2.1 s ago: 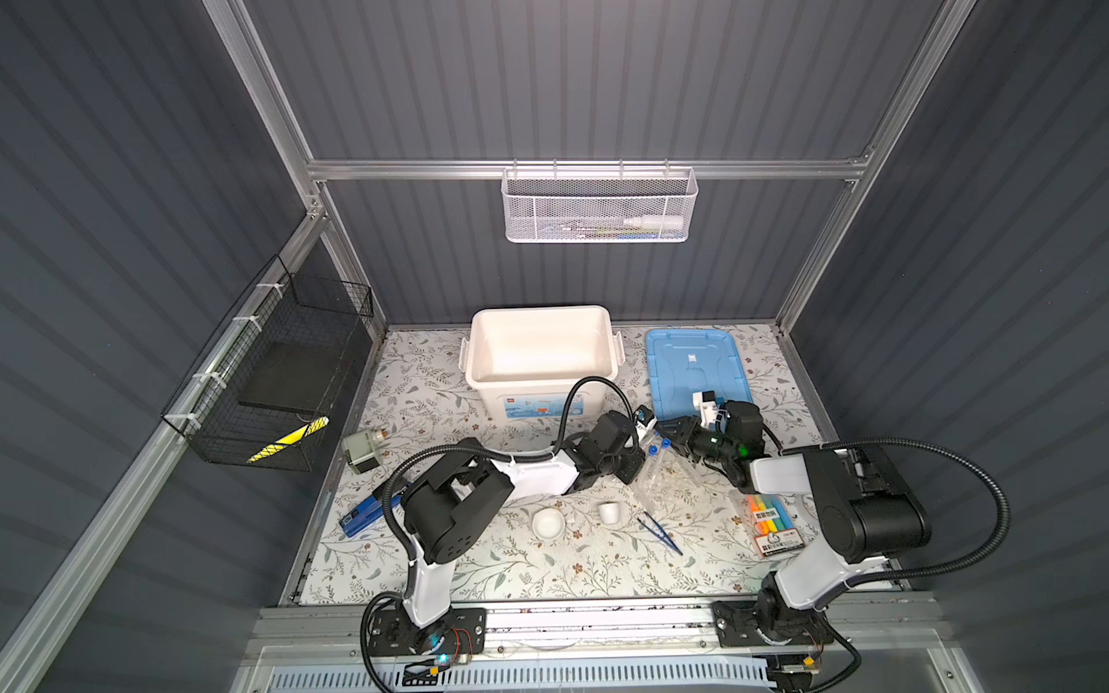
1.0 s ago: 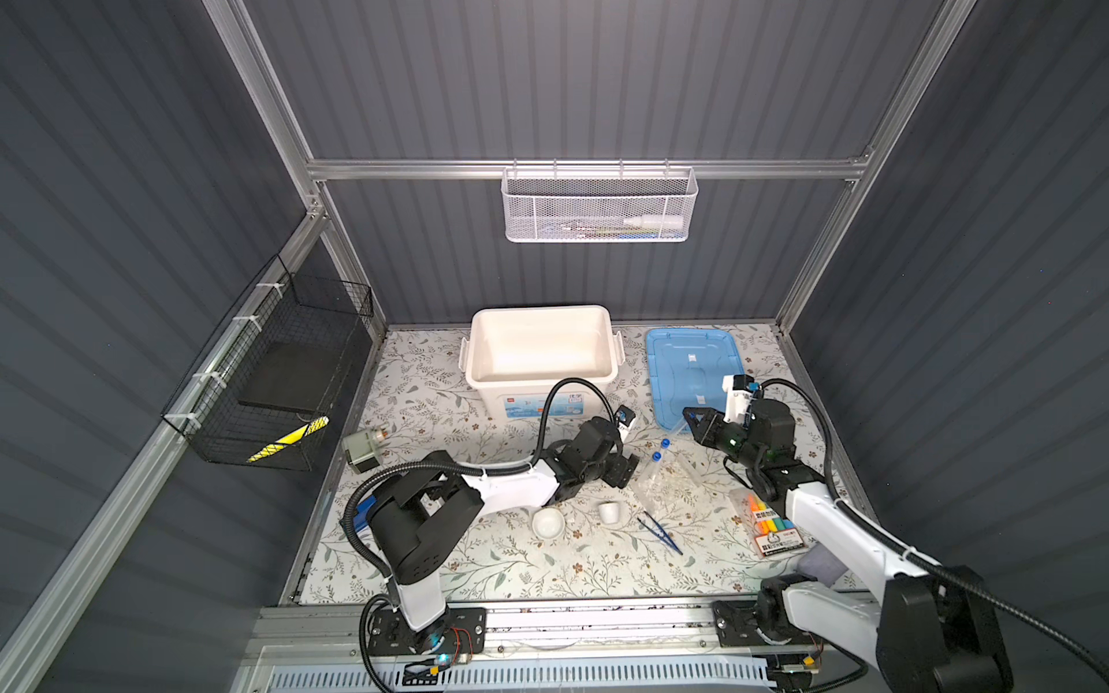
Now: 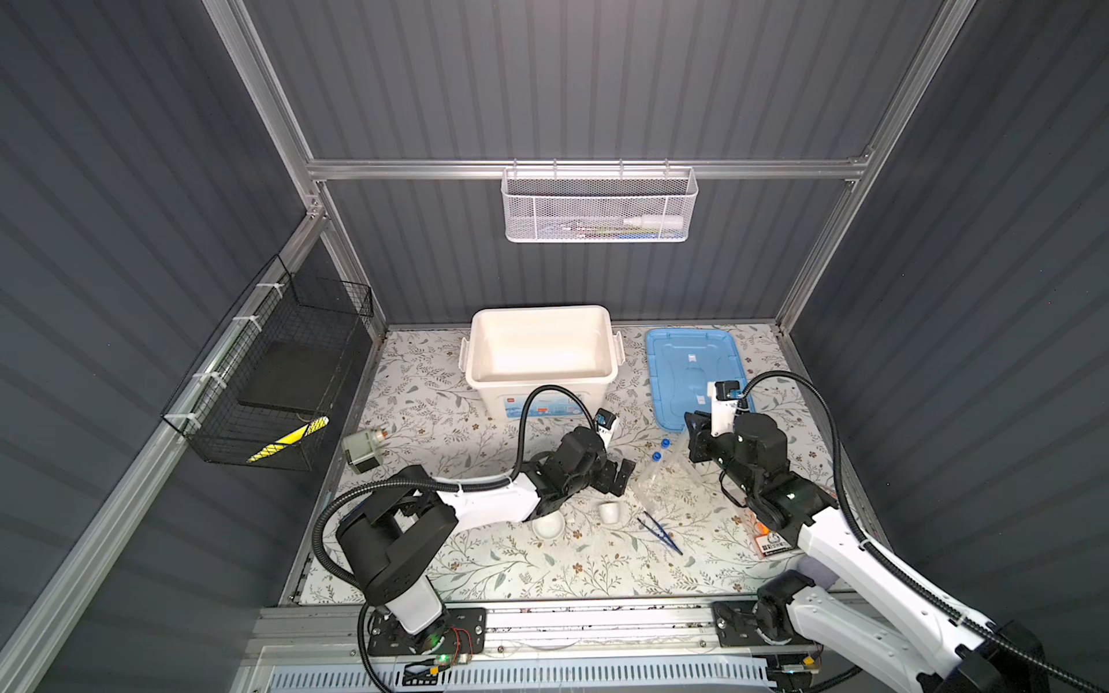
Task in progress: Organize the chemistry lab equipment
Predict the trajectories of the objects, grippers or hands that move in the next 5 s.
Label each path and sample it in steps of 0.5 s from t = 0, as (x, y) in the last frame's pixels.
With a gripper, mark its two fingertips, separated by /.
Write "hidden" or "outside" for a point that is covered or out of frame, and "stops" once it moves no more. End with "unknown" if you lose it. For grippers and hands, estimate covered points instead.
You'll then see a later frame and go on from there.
robot's left gripper: (597, 445)/(633, 465) (596, 448)/(632, 467) (597, 446)/(634, 464) (599, 445)/(636, 462) (604, 451)/(639, 468) (609, 454)/(642, 472) (587, 450)/(626, 466) (540, 443)/(585, 454) (495, 448)/(541, 451) stops
robot's right gripper: (687, 414)/(695, 413) (680, 415)/(688, 413) (677, 421)/(686, 419) (675, 423)/(687, 420) (677, 423)/(701, 419) (679, 425)/(707, 421) (688, 440)/(711, 438) (671, 458)/(691, 456) (662, 457)/(683, 456) stops

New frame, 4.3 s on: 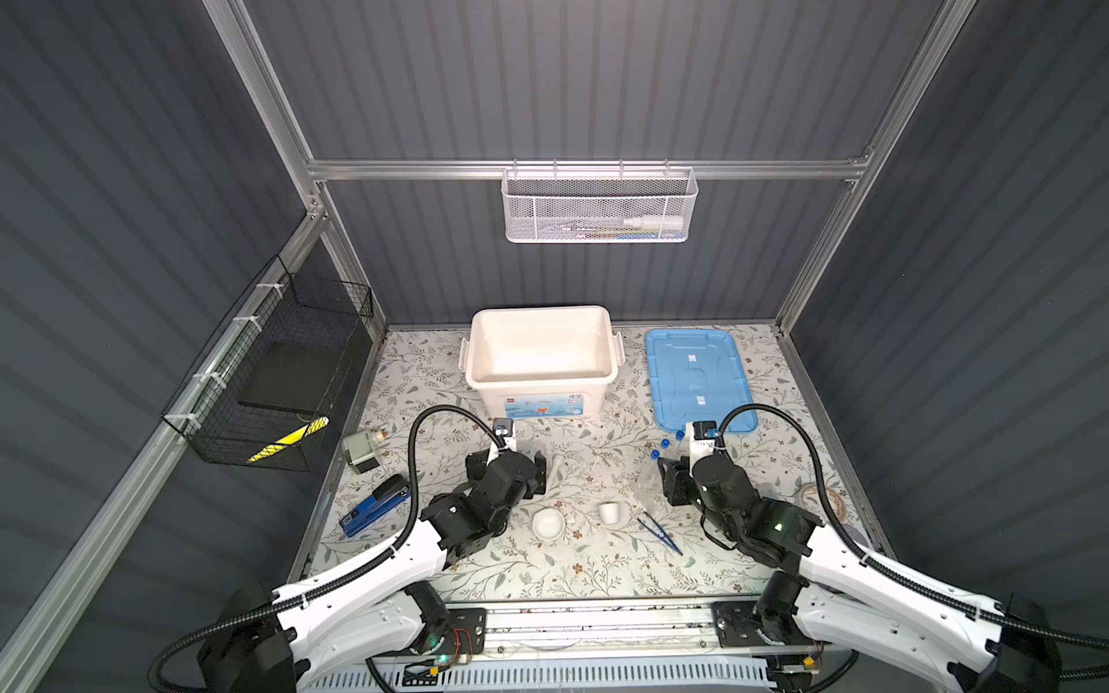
robot's left gripper: (491, 451)/(537, 454) (490, 452)/(536, 454) (487, 454)/(532, 456) (501, 450)/(540, 455) (513, 446)/(548, 451) (521, 447)/(549, 451) (528, 445)/(547, 448) (532, 446)/(544, 448) (532, 446)/(544, 448) (531, 429)/(544, 431) (540, 378)/(553, 381)
robot's right gripper: (660, 459)/(681, 458) (656, 461)/(677, 459) (658, 455)/(681, 453) (664, 454)/(689, 452) (668, 454)/(696, 454) (672, 455)/(704, 455) (677, 454)/(710, 455) (685, 453)/(719, 456) (691, 451)/(725, 454) (696, 434)/(730, 438) (684, 383)/(718, 384)

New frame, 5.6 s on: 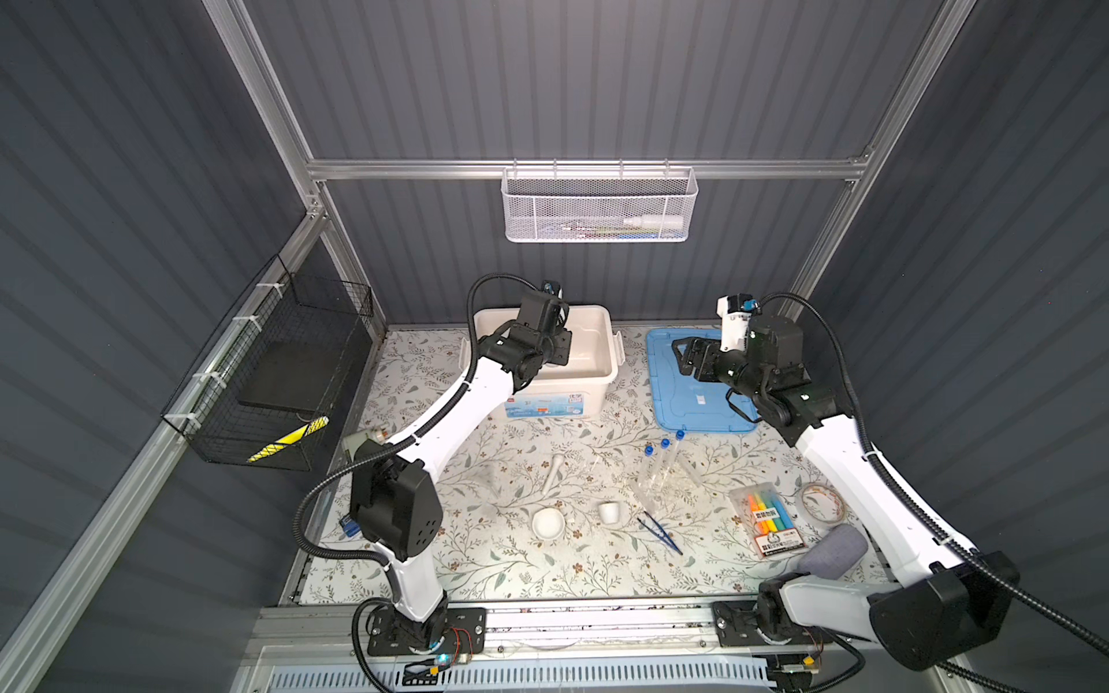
robot's left gripper: (548, 335)/(561, 338) (572, 332)/(583, 335) (581, 334)/(590, 340) (579, 343)/(588, 348) (575, 348)/(583, 353) (570, 343)/(581, 350) (564, 338)/(588, 351) (555, 303)/(590, 318) (544, 316)/(583, 331) (536, 326)/(577, 340) (528, 340)/(570, 353)
robot's right gripper: (674, 344)/(707, 346) (674, 352)/(706, 355) (673, 356)/(703, 359) (674, 356)/(704, 360) (677, 359)/(707, 363) (678, 359)/(708, 364) (681, 360)/(712, 365) (685, 364)/(718, 366) (691, 377)/(724, 378) (700, 415)/(732, 416) (692, 474)/(722, 475)

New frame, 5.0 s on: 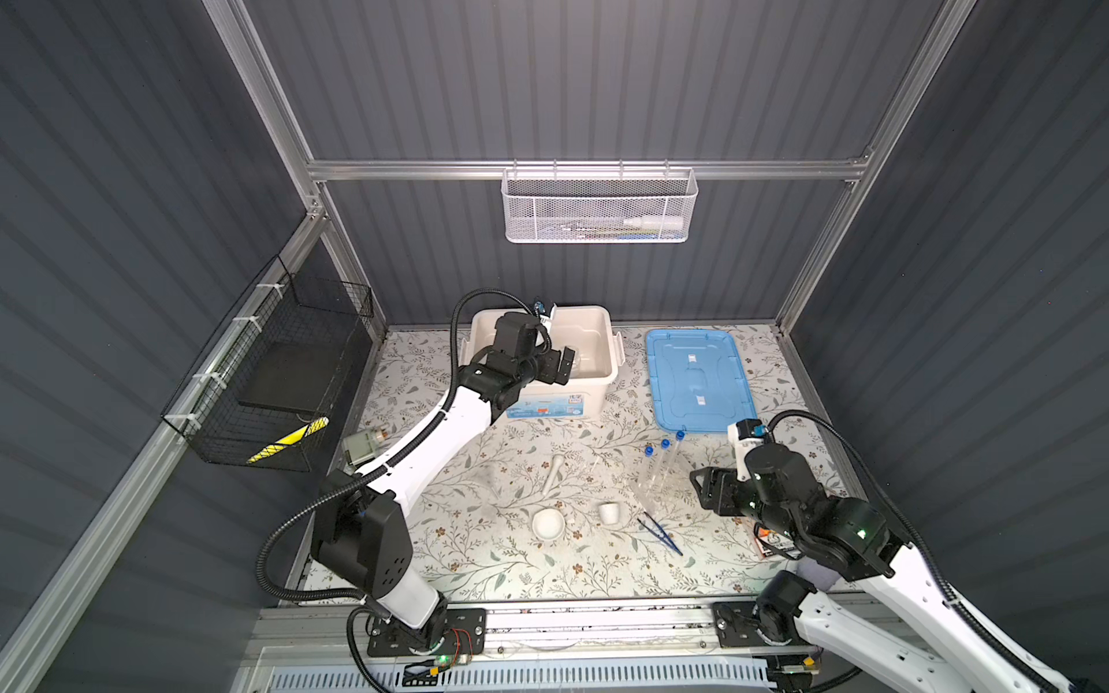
blue tweezers: (660, 532) (660, 532) (660, 532) hidden hidden hidden hidden (627, 494) (619, 437) (602, 365) (582, 336)
robot's left gripper: (528, 340)/(570, 353) (525, 349)/(567, 361) (524, 350)/(566, 363) (523, 352)/(565, 365) (519, 357)/(561, 370) (517, 358)/(559, 371) (513, 359)/(556, 372) (509, 357)/(552, 369) (498, 357)/(542, 366) (468, 340)/(515, 345) (429, 344)/(475, 342)
robot's right gripper: (692, 474)/(722, 475) (675, 525)/(707, 524) (658, 537)/(688, 533) (653, 548)/(676, 540) (648, 548)/(667, 540) (642, 542)/(652, 537) (638, 535)/(641, 533) (633, 509)/(636, 507) (620, 455)/(624, 454) (597, 362)/(601, 361) (576, 339)/(580, 338)

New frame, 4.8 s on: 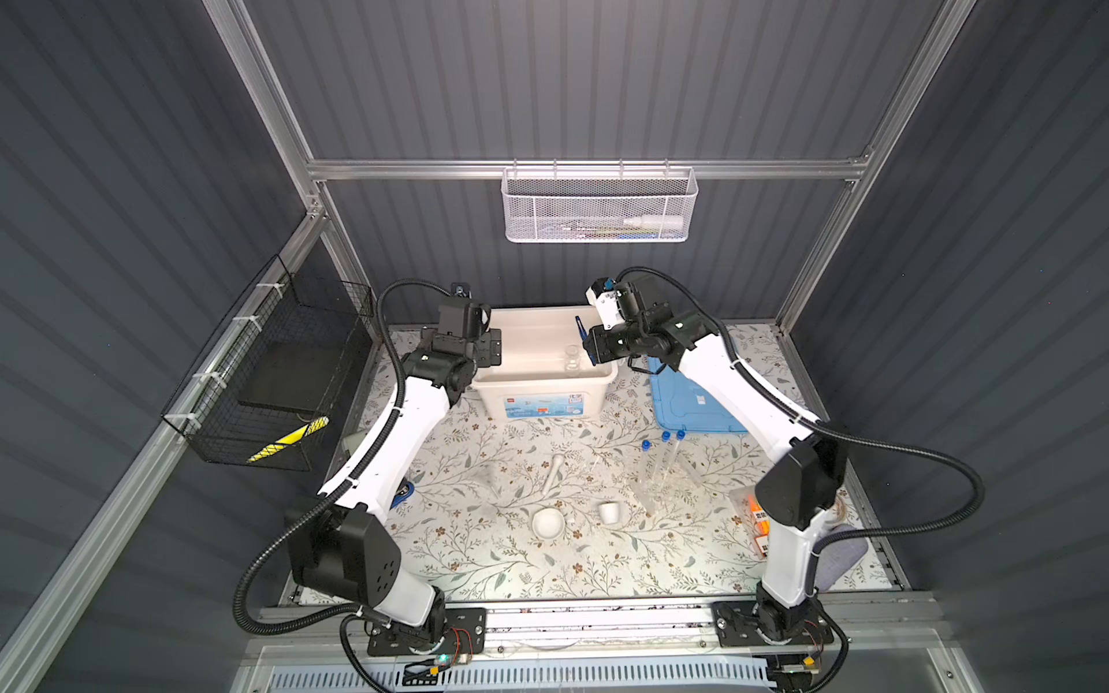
white plastic bin: (542, 360) (542, 360) (544, 360) (559, 360) (572, 360) stops
small clear glass flask: (570, 357) (570, 357) (572, 357) (586, 357) (596, 356) stops
blue tweezers: (584, 336) (581, 340) (584, 354) (594, 357) (602, 359) hidden hidden hidden hidden hidden hidden
robot's left gripper: (437, 339)/(485, 339) (440, 347)/(484, 346) (466, 356)/(498, 357) (490, 358)/(518, 360) (508, 362)/(535, 366) (506, 365)/(534, 369) (503, 359)/(535, 364) (502, 338)/(542, 345) (517, 371)/(562, 381) (531, 432)/(571, 441) (540, 463)/(569, 471)
robot's right gripper: (583, 345)/(587, 344) (581, 345)/(584, 344) (580, 356)/(584, 356) (591, 359)/(594, 359) (601, 367)/(604, 366) (607, 372)/(610, 372) (606, 380)/(613, 380) (595, 374)/(617, 374) (592, 345)/(624, 345) (616, 342)/(649, 343) (629, 339)/(663, 343)

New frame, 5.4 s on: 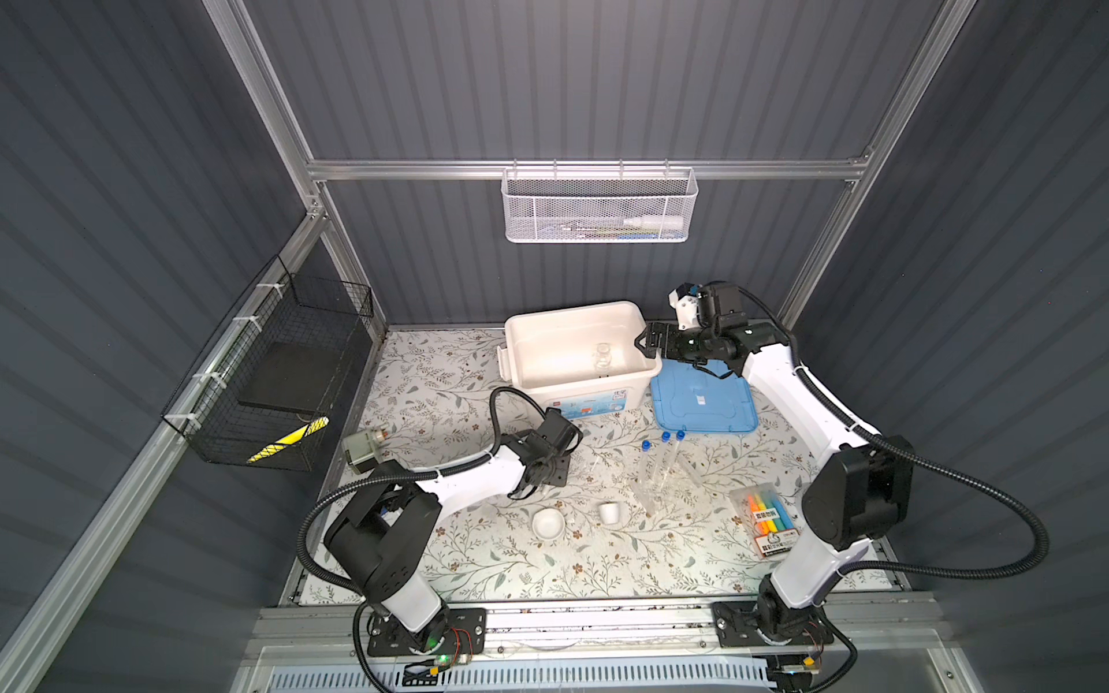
robot's left gripper: (541, 464)/(561, 468) (547, 471)/(560, 475) (554, 473)/(559, 475) (560, 469)/(565, 470) (589, 440)/(594, 442) (601, 406)/(606, 408) (587, 367)/(592, 369) (585, 338)/(590, 338) (586, 350)/(590, 351) (582, 372)/(586, 373) (581, 377)/(586, 378)
robot's right gripper: (637, 342)/(671, 346) (640, 340)/(675, 344) (642, 339)/(676, 344) (644, 343)/(679, 349) (650, 343)/(684, 349) (653, 342)/(687, 349) (653, 344)/(686, 351) (652, 349)/(683, 357) (648, 355)/(679, 364) stops

